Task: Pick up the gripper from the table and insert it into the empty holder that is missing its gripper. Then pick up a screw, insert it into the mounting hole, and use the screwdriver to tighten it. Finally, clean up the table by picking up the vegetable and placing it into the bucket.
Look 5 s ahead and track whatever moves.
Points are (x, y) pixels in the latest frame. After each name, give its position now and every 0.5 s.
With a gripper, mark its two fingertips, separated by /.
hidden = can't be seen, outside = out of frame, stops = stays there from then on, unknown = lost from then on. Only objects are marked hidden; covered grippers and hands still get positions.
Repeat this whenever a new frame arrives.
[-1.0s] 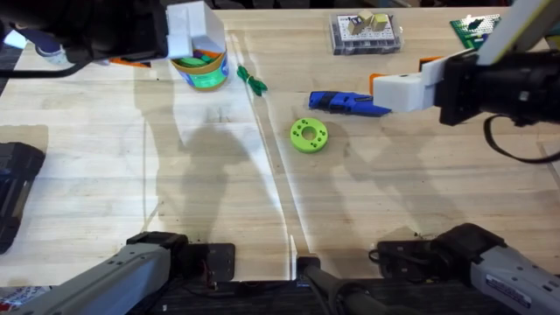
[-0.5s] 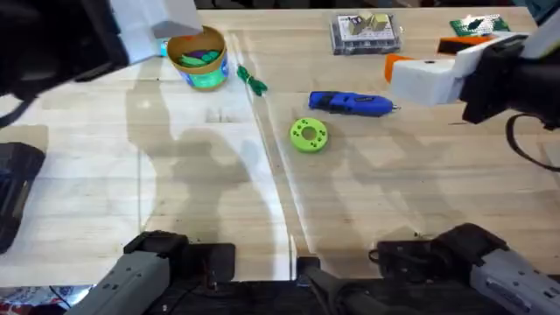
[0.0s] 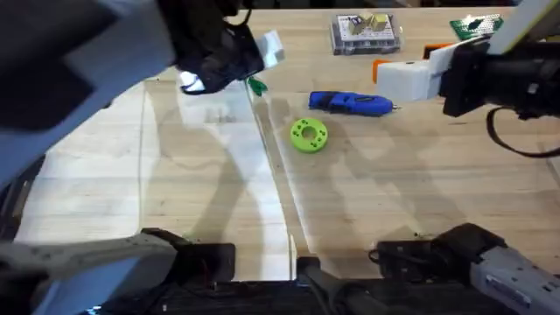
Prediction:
green toy vegetable bundle: (252, 81) (252, 81) (252, 81) (248, 79) (230, 67) (212, 55) (205, 50) stops
left gripper: (214, 48)/(269, 54) (232, 72)/(274, 72) (242, 78)/(261, 76) (242, 77)/(252, 74) (222, 62)/(234, 61) (202, 48)/(216, 47) (186, 50)/(213, 50) (172, 65)/(220, 64) (158, 79)/(227, 77) (141, 111)/(213, 124) (141, 111)/(213, 124)
right gripper: (374, 62)/(424, 50) (374, 61)/(423, 49) (374, 60)/(424, 48) (374, 56)/(424, 44) (374, 54)/(425, 43) (374, 52)/(425, 41) (379, 54)/(430, 42) (385, 59)/(437, 46) (392, 64)/(444, 49) (388, 85)/(438, 70) (388, 85)/(438, 70)

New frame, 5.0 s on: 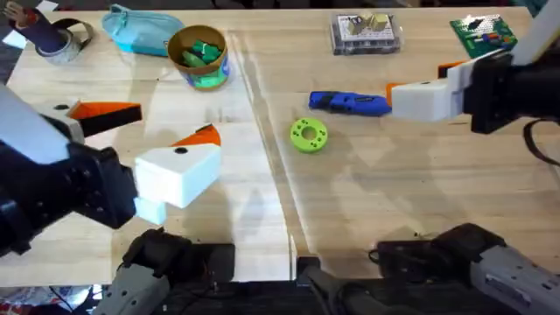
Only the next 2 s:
left gripper: (141, 111)/(213, 124) (145, 110)/(215, 122) (151, 101)/(216, 110) (155, 94)/(215, 100) (155, 92)/(211, 95)
right gripper: (388, 85)/(438, 70) (387, 86)/(437, 70) (393, 88)/(442, 77) (399, 92)/(445, 84) (403, 96)/(447, 90)

